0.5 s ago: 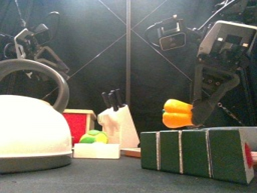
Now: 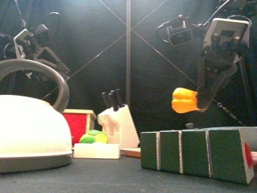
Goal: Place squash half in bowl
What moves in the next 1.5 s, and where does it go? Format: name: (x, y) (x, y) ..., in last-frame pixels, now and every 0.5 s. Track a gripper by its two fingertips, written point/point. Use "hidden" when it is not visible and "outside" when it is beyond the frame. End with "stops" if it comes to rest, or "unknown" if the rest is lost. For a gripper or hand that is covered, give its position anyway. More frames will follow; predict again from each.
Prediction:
orange toy squash half: (188, 101) (216, 107) (228, 116) hidden
right gripper: (201, 109)/(201, 106) (224, 113)/(231, 111) (237, 122)/(242, 120) (237, 129)/(247, 127)

